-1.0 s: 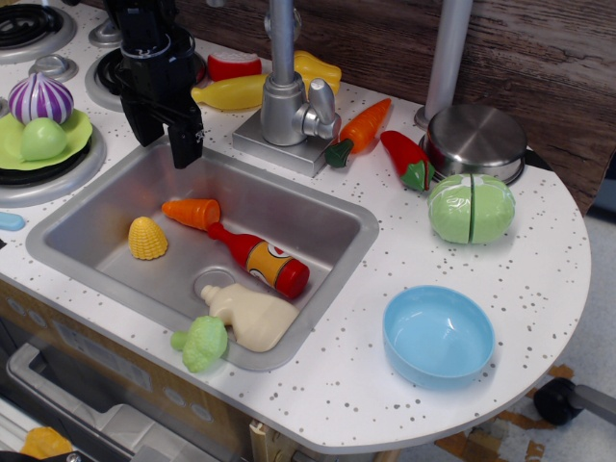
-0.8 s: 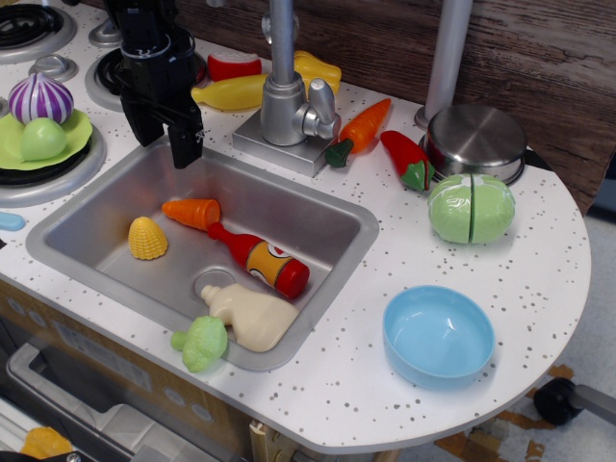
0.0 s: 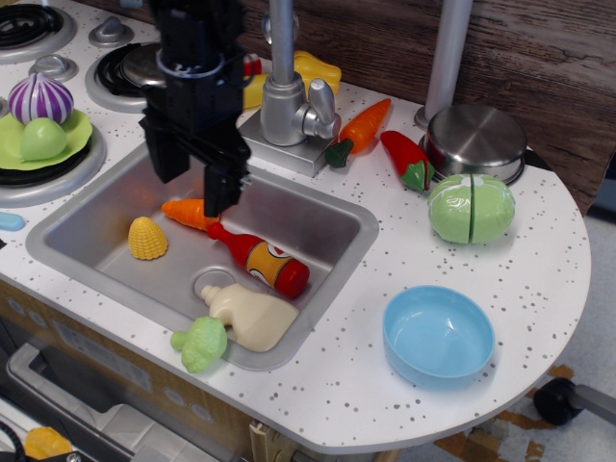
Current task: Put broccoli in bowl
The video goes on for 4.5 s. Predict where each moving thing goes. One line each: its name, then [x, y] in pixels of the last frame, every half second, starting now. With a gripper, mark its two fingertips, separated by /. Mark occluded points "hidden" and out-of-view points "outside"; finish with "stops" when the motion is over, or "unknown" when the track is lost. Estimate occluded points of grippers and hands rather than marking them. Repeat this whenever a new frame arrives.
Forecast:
green toy broccoli: [200, 344] [200, 344] [200, 344] [200, 344] [197, 343] [209, 335] [230, 322] [329, 279] [383, 288] [390, 310]
black robot gripper: [168, 180]/[216, 215] [153, 234]/[207, 271] [159, 281]/[213, 317] [157, 308]/[210, 341] [162, 323]/[214, 355] [181, 332]/[233, 360] [206, 322]/[260, 346] [291, 281]/[360, 305] [340, 288]/[412, 315] [351, 287]/[426, 318]

